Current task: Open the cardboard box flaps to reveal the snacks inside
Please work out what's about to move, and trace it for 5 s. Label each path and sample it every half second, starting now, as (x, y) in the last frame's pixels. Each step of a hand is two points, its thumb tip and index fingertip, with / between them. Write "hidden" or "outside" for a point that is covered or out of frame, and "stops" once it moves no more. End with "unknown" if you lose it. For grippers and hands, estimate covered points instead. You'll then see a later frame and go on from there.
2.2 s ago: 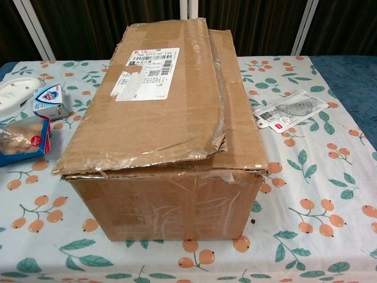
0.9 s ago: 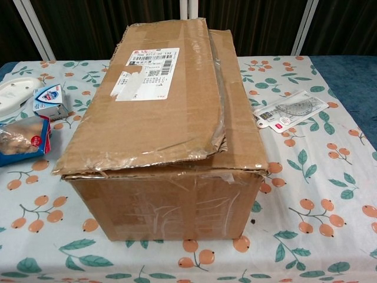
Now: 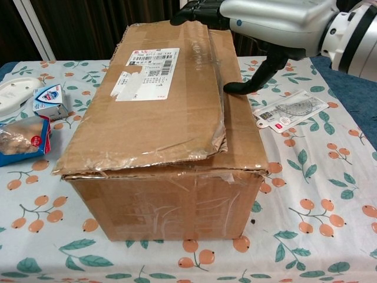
brown cardboard box: (168, 132) (168, 132) (168, 132) (168, 132) (168, 132) (168, 132) (168, 132) (169, 132) (173, 132) (181, 133) (189, 133)
right robot hand: (225, 88)/(172, 22) (197, 59)/(152, 6) outside outside outside (133, 6)/(120, 61) (123, 25)/(106, 75) (119, 44)/(102, 91) (123, 41)/(116, 91) (150, 19)/(144, 59) (186, 0)/(172, 20)

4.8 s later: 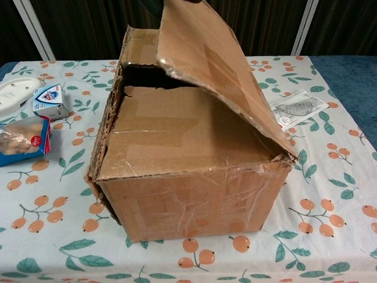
brown cardboard box: (188, 133) (191, 134) (191, 134) (191, 134) (191, 134) (191, 133) (184, 127) stops
left robot hand: outside outside outside outside (101, 25)/(124, 0) (154, 64)/(182, 2) (164, 20)/(185, 0) outside outside outside outside

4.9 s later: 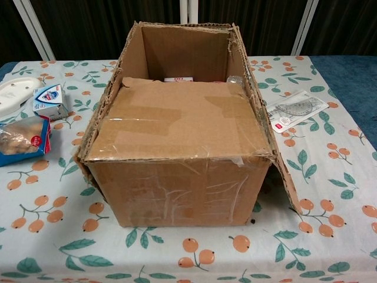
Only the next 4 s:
brown cardboard box: (183, 126) (183, 126) (183, 126) (186, 131) (188, 134) (188, 134) (188, 134) (190, 140) (190, 144)
left robot hand: outside (157, 5)/(176, 35) (175, 32)/(178, 60) (193, 30)/(187, 70) outside outside (178, 43)/(150, 72) (140, 47)/(135, 51) outside

